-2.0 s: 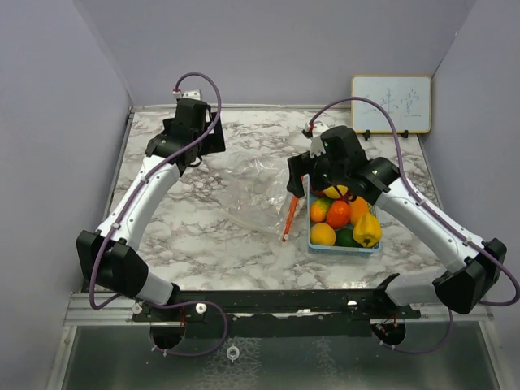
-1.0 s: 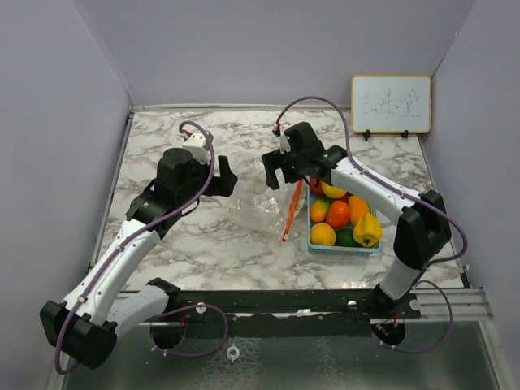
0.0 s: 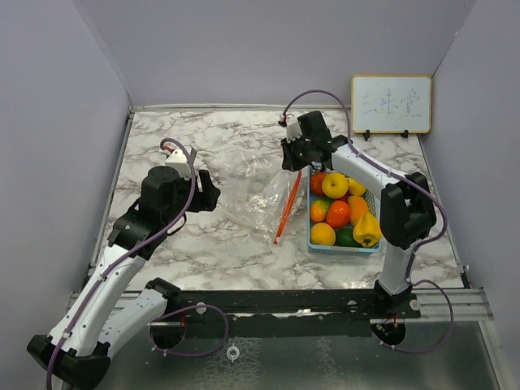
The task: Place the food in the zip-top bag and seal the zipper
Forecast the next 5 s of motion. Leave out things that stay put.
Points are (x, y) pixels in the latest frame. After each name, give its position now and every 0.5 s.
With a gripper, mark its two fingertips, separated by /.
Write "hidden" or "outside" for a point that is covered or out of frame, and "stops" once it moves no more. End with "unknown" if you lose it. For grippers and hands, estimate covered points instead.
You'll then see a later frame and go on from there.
clear zip-top bag with orange zipper: (259, 193) (260, 191) (260, 191) (261, 192) (263, 195) (263, 193) (261, 181) (262, 182) (264, 181) (264, 179) (267, 182)
robot's left gripper: (200, 189)/(219, 191) (215, 186)/(230, 190) (251, 203)/(269, 213) (271, 208)/(292, 221) (272, 206)/(292, 217) (282, 216)/(285, 218) (274, 200)/(275, 200) (272, 196)/(273, 196) (279, 196)/(279, 196) (276, 183)/(276, 183) (288, 187)/(288, 187)
robot's right gripper: (283, 167)/(284, 166) (282, 163)/(283, 163) (282, 162)/(283, 163) (282, 162)/(283, 162) (284, 159)/(285, 159) (289, 160)/(291, 160) (302, 163)/(303, 164) (284, 170)/(288, 169) (281, 169)/(285, 167) (292, 166)/(301, 163) (277, 164)/(283, 162)

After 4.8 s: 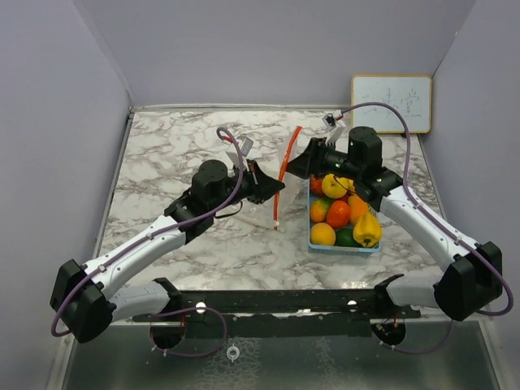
clear zip-top bag with orange zipper: (268, 182) (265, 183) (266, 179) (270, 183) (267, 184) (267, 185) (268, 187) (273, 182) (277, 177) stops
robot's left gripper: (284, 184)/(284, 184) (287, 187)/(287, 187) (285, 185)/(285, 185) (287, 187)/(287, 187) (291, 192)/(292, 192) (290, 192)/(290, 192) (284, 188)/(284, 188) (270, 173)/(284, 175) (294, 179)/(308, 185) (287, 179)/(304, 185) (291, 177)/(305, 182)
robot's right gripper: (284, 167)/(292, 165) (276, 170)/(278, 167) (290, 173)/(291, 172) (285, 174)/(291, 170) (279, 172)/(283, 168) (282, 177)/(287, 175) (295, 177)/(296, 176) (305, 178)/(306, 178) (300, 169)/(302, 169) stops

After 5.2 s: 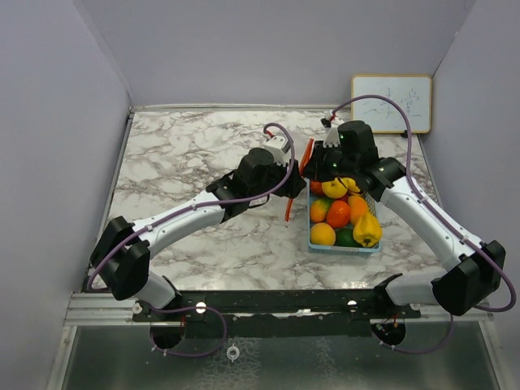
clear zip-top bag with orange zipper: (279, 175) (279, 178) (281, 178) (282, 178) (283, 177) (279, 174) (272, 176) (268, 180) (267, 181) (260, 185) (263, 180)
robot's left gripper: (290, 177)/(304, 182) (281, 172)/(295, 176) (281, 169)/(296, 173) (291, 169)/(306, 174) (297, 177)/(305, 180) (276, 177)/(277, 177) (236, 152)/(237, 152) (250, 173)/(251, 173) (251, 167)/(251, 167) (243, 181)/(243, 181) (251, 173)/(251, 173)
robot's right gripper: (301, 172)/(302, 172) (304, 173)/(305, 173) (307, 176)/(308, 176) (307, 176)/(308, 176) (306, 174)/(308, 174) (309, 175)/(311, 175) (309, 167)/(310, 167) (288, 175)/(295, 174) (303, 177)/(314, 176) (290, 184)/(315, 177) (317, 170)/(347, 167)

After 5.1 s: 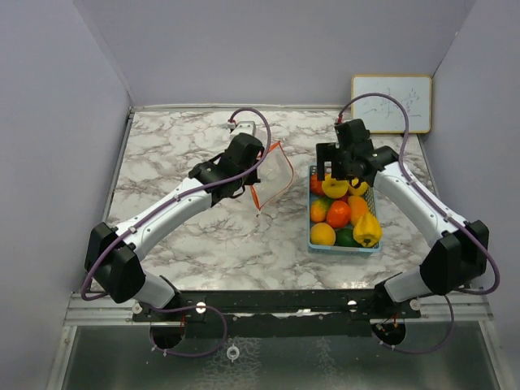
yellow apple: (335, 186) (321, 180) (304, 174) (286, 170) (268, 180) (249, 190) stops
yellow lemon: (357, 185) (357, 185) (357, 185) (357, 185) (357, 185) (357, 185) (356, 185) (353, 181) (331, 166) (285, 162) (269, 181)
small orange pumpkin: (321, 184) (321, 184) (321, 184) (321, 184) (321, 184) (321, 184) (321, 183) (319, 183) (307, 188) stops
purple sweet potato: hidden hidden hidden (340, 192) (340, 192) (340, 192) (341, 192) (338, 190) (327, 189) stops
robot's left gripper: (252, 172)/(252, 172) (255, 172)/(255, 172) (256, 173)/(257, 173) (264, 176)/(265, 176) (269, 172)/(270, 172) (269, 171)/(269, 171) (270, 174)/(270, 174) (269, 174)/(269, 174) (270, 173)/(271, 173) (274, 173)/(274, 173) (275, 173)/(276, 173)
robot's right gripper: (319, 174)/(350, 173) (325, 192)/(353, 190) (318, 181)/(340, 178) (276, 178)/(289, 173) (278, 161)/(301, 159) (324, 162)/(355, 162) (341, 183)/(367, 179) (352, 178)/(356, 177) (333, 149)/(338, 148) (294, 159)/(298, 158) (297, 161)/(322, 160)

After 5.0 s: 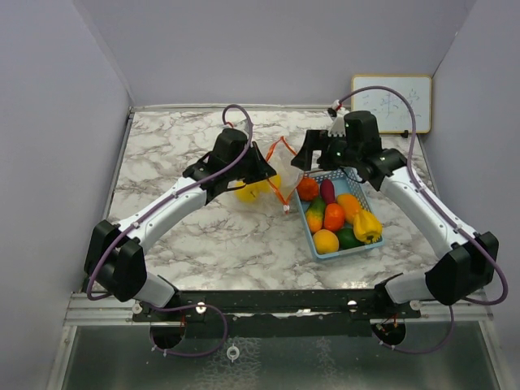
green-orange papaya: (316, 214) (316, 214) (316, 214) (316, 214) (316, 214) (315, 214) (311, 212) (306, 210) stops
orange mango: (350, 208) (349, 207) (347, 203) (344, 196) (344, 195) (344, 194) (341, 192) (337, 191) stops
yellow bell pepper: (367, 226) (366, 224) (362, 220) (358, 214) (359, 214) (358, 214) (355, 213) (352, 213) (349, 214) stops
round yellow-orange citrus: (326, 241) (326, 241) (326, 241) (326, 241) (326, 241) (325, 241) (320, 239) (314, 237) stops
dark green avocado: (349, 238) (349, 238) (349, 238) (349, 238) (349, 238) (348, 238) (343, 236) (338, 235) stops
robot's right gripper: (293, 161)/(318, 160) (345, 209)/(378, 212) (347, 231)/(379, 233) (358, 218)/(361, 218) (346, 207)/(377, 209) (349, 208)/(375, 209) (354, 203)/(367, 203) (344, 202)/(365, 202) (339, 204)/(361, 203) (322, 201)/(343, 201) (318, 208)/(335, 208)

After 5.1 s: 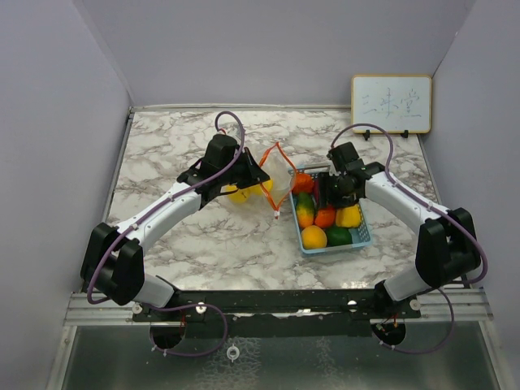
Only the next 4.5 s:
clear zip-top bag with orange zipper: (262, 178) (259, 179) (260, 179) (261, 178) (259, 179) (252, 170) (253, 173) (254, 176) (254, 180) (254, 182)
yellow lemon: (261, 184) (258, 186) (258, 186) (258, 185) (253, 183) (252, 170) (251, 176) (250, 183) (249, 188) (248, 188)
red-orange tomato: (325, 214) (324, 217) (304, 193) (285, 173) (275, 177) (264, 157) (261, 167) (259, 176) (257, 185) (255, 186)
green-orange papaya: (305, 210) (302, 213) (301, 214) (301, 214) (301, 214) (302, 213) (304, 195) (306, 177) (302, 157) (277, 166)
robot's left gripper: (268, 177)/(269, 177) (268, 180)/(268, 179) (269, 180)/(269, 180) (270, 177)/(271, 177) (269, 176)/(269, 176) (253, 161)/(253, 160) (258, 150)/(259, 150) (258, 157)/(259, 157) (258, 174)/(259, 174) (258, 175)/(258, 175)
robot's right gripper: (319, 208)/(334, 207) (316, 213)/(332, 212) (312, 175)/(327, 174) (276, 173)/(289, 171) (283, 162)/(312, 160) (302, 198)/(328, 196) (293, 209)/(314, 207) (301, 204)/(314, 202) (295, 152)/(309, 148) (258, 160)/(272, 157)

